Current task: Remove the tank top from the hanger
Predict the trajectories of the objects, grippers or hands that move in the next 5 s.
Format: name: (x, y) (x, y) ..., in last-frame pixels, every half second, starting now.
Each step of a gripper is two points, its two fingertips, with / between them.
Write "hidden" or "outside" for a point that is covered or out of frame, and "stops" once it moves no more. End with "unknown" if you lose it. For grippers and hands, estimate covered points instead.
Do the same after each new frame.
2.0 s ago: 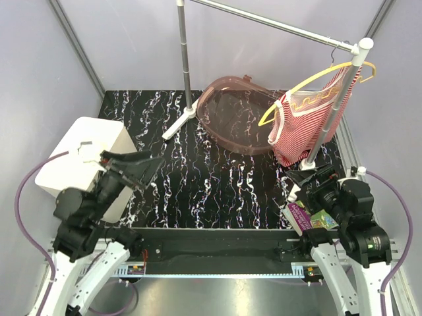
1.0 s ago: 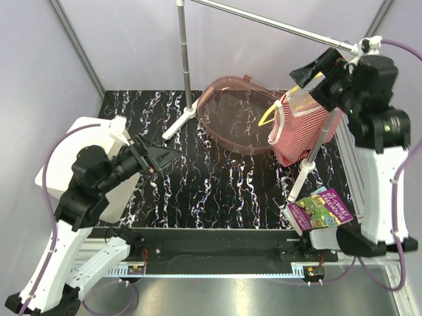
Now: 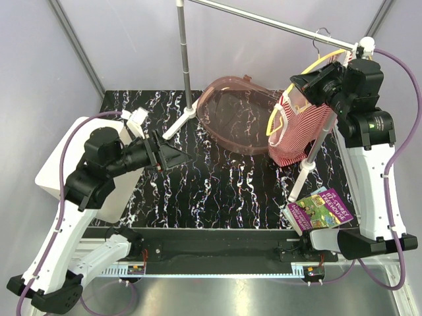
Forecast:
red and white striped tank top: (303, 117) (293, 129) (280, 146) (267, 167) (256, 187) (255, 183) (254, 184) (252, 191) (251, 194) (245, 195) (247, 196)
yellow plastic hanger: (311, 80) (297, 107) (282, 137) (276, 155) (272, 171) (271, 174) (270, 176) (269, 167) (265, 156) (257, 130) (270, 124)
robot's left gripper: (182, 158)/(192, 157) (186, 156)/(195, 155) (211, 162)/(221, 164) (223, 126)/(239, 133) (243, 121)/(255, 126) (239, 109)/(239, 109) (237, 109)/(237, 109) (233, 117)/(233, 117) (229, 122)/(229, 122) (215, 121)/(218, 120) (219, 140)/(232, 145)
robot's right gripper: (294, 79)/(295, 80) (291, 90)/(291, 90) (272, 141)/(273, 141) (274, 174)/(274, 174) (273, 180)/(273, 180) (273, 184)/(273, 184) (272, 190)/(272, 190) (273, 186)/(273, 186) (267, 174)/(267, 174) (248, 132)/(248, 132) (253, 125)/(254, 125)

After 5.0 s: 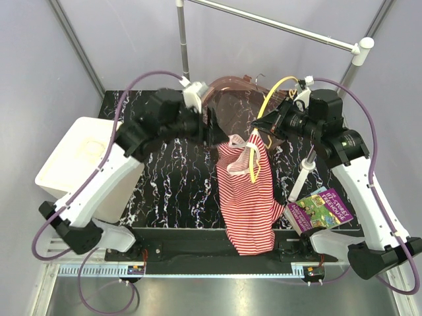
red and white striped tank top: (247, 196) (247, 196) (248, 196) (246, 189) (240, 175) (234, 187) (214, 171) (208, 188) stops
yellow plastic hanger: (270, 124) (269, 126) (270, 127) (277, 123) (279, 120) (273, 109) (269, 114) (269, 121) (274, 130) (278, 132) (263, 122)
robot's left gripper: (216, 136)/(229, 139) (232, 149)/(245, 158) (247, 151)/(247, 151) (220, 130)/(220, 130) (209, 122)/(209, 122) (216, 139)/(216, 139) (184, 110)/(192, 110) (213, 139)/(224, 144) (243, 153)/(258, 161) (255, 157)/(257, 158) (246, 149)/(248, 150)
robot's right gripper: (253, 124)/(254, 125) (254, 126)/(254, 126) (255, 125)/(255, 126) (262, 120)/(262, 120) (268, 108)/(268, 109) (258, 95)/(258, 96) (257, 99)/(257, 100) (259, 108)/(259, 109) (264, 120)/(264, 121) (268, 125)/(268, 125) (271, 140)/(276, 150)

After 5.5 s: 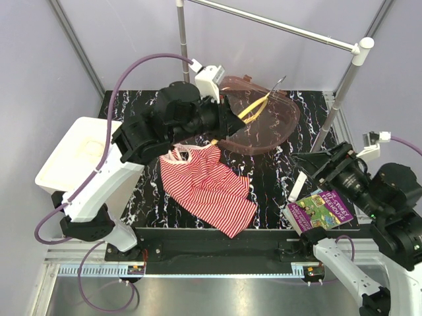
red and white striped tank top: (208, 188) (208, 188) (208, 188) (208, 188) (208, 188) (208, 188) (208, 188) (211, 191) (215, 187) (238, 131) (260, 109)
yellow plastic hanger: (250, 113) (288, 89) (311, 89) (318, 85) (324, 85) (320, 99) (313, 89) (326, 93) (314, 87) (325, 93) (319, 89)
robot's left gripper: (242, 124)/(245, 124) (270, 86)/(272, 86) (295, 94)/(296, 94) (269, 114)/(281, 113) (194, 135)/(214, 135) (187, 180)/(209, 178) (189, 186)/(210, 184) (198, 190)/(199, 190) (212, 171)/(212, 171) (240, 114)/(240, 114) (258, 80)/(258, 80)
robot's right gripper: (292, 154)/(299, 163) (310, 157)/(317, 165) (318, 161)/(326, 169) (318, 163)/(327, 171) (310, 160)/(321, 169) (302, 159)/(313, 168) (303, 161)/(313, 171) (303, 164)/(312, 174) (300, 162)/(312, 171) (306, 159)/(322, 166) (324, 163)/(341, 171)

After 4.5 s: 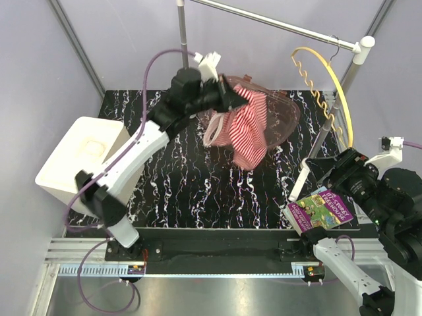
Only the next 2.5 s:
red and white striped tank top: (241, 125) (262, 107) (245, 121) (239, 123) stops
yellow plastic hanger: (326, 94) (319, 89) (317, 93) (320, 91) (314, 78) (323, 86)
robot's left gripper: (247, 101)/(247, 101) (256, 84)/(256, 84) (231, 112)/(241, 107) (202, 102)/(222, 97) (188, 163)/(207, 161) (182, 194)/(193, 192)
robot's right gripper: (308, 159)/(323, 166) (328, 164)/(344, 173) (333, 169)/(349, 177) (320, 159)/(338, 167) (264, 148)/(283, 154) (235, 179)/(252, 186)

